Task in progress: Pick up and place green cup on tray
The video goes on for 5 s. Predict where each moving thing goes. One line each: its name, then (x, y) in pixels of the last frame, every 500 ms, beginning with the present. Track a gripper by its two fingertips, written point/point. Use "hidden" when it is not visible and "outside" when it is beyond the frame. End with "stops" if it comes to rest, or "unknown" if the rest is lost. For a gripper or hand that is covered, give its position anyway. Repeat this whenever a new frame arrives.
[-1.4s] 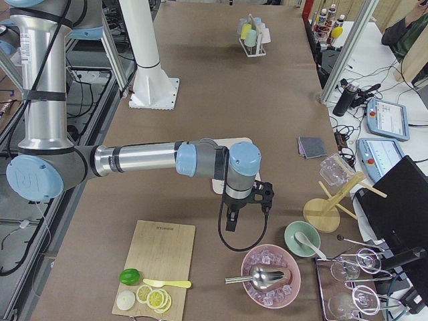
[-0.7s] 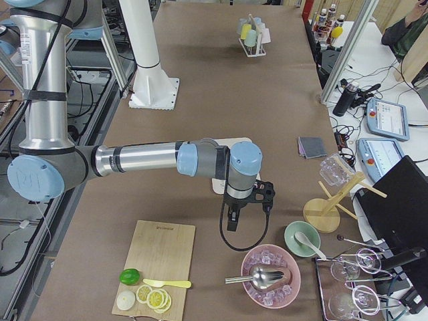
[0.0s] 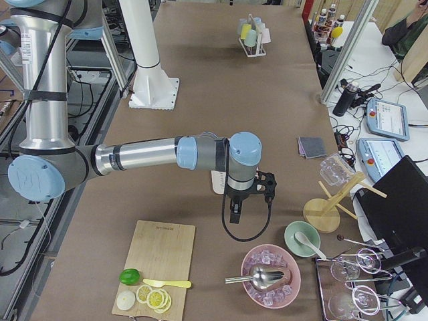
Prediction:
robot's left gripper: (230, 1)/(229, 7) outside/(234, 5) (250, 7)/(245, 13) (256, 16)/(246, 24) (248, 27)/(235, 34) (248, 32)/(235, 34) (251, 37)/(239, 33) (251, 39)/(240, 35) (253, 37)/(241, 34) (254, 39)/(242, 36) (257, 39)/(246, 35)
robot's right gripper: (236, 196)/(234, 220) (236, 194)/(234, 217) (235, 191)/(233, 215) (235, 187)/(234, 211) (241, 175)/(238, 198) (239, 164)/(239, 185) (236, 179)/(240, 199) (232, 179)/(235, 198) (234, 182)/(236, 199) (238, 183)/(239, 196) (238, 184)/(240, 195)

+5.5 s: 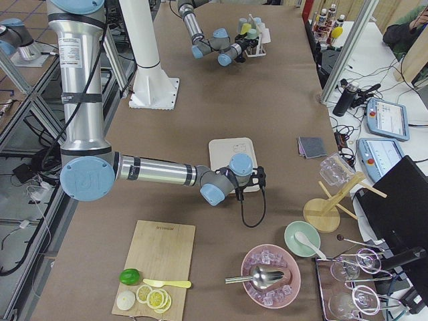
pale green cup: (251, 37) (251, 37) (250, 37) (250, 37) (250, 37) (250, 35) (248, 27) (245, 21) (244, 34) (244, 46) (246, 56)
cream rectangular tray: (233, 166) (233, 164) (233, 163) (239, 154) (250, 137) (258, 122) (259, 109) (256, 97) (252, 95) (249, 93) (248, 93)
robot's left gripper: (257, 39)/(246, 35) (256, 39)/(245, 35) (256, 38)/(245, 34) (256, 37)/(245, 33) (255, 37)/(245, 33) (255, 35)/(247, 32) (254, 26)/(246, 24) (248, 19)/(239, 18) (242, 24)/(234, 28) (240, 41)/(235, 50) (239, 58)/(238, 66)
robot's right gripper: (238, 185)/(239, 196) (237, 187)/(238, 196) (237, 189)/(237, 191) (237, 185)/(237, 185) (248, 171)/(248, 171) (259, 145)/(259, 146) (259, 129)/(259, 129) (257, 113)/(257, 114) (253, 107)/(253, 108) (249, 109)/(249, 109) (250, 108)/(251, 113)

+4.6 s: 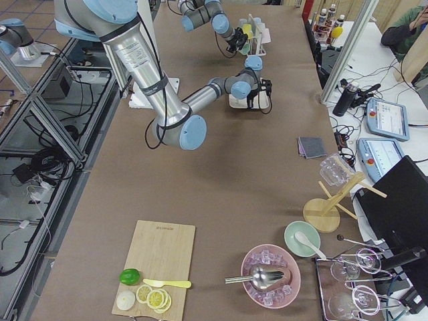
pale green cup: (244, 47) (247, 57) (249, 66) (251, 75) (250, 79) (249, 82) (249, 84) stops
robot's left gripper: (240, 43)/(235, 52) (239, 60)/(239, 68) (245, 70)/(245, 77) (251, 82)/(251, 89) (249, 84)/(249, 91) (248, 86)/(249, 93) stops
robot's right gripper: (249, 109)/(249, 109) (251, 108)/(252, 115) (261, 113)/(263, 126) (270, 129)/(275, 143) (271, 167)/(276, 184) (258, 197)/(258, 219) (243, 211)/(241, 234) (244, 203)/(241, 227) stops

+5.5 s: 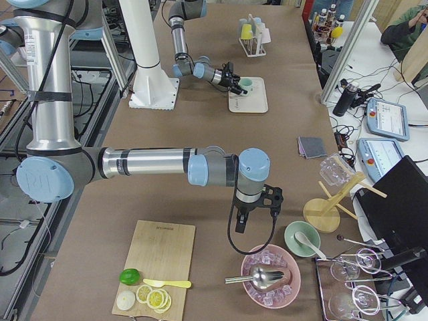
robot's left gripper: (245, 85)/(246, 94) (244, 79)/(244, 87) (241, 71)/(241, 79) (242, 66)/(240, 74) (249, 63)/(245, 70) (261, 56)/(257, 64) (268, 33)/(265, 41) (264, 2)/(262, 9) outside outside outside

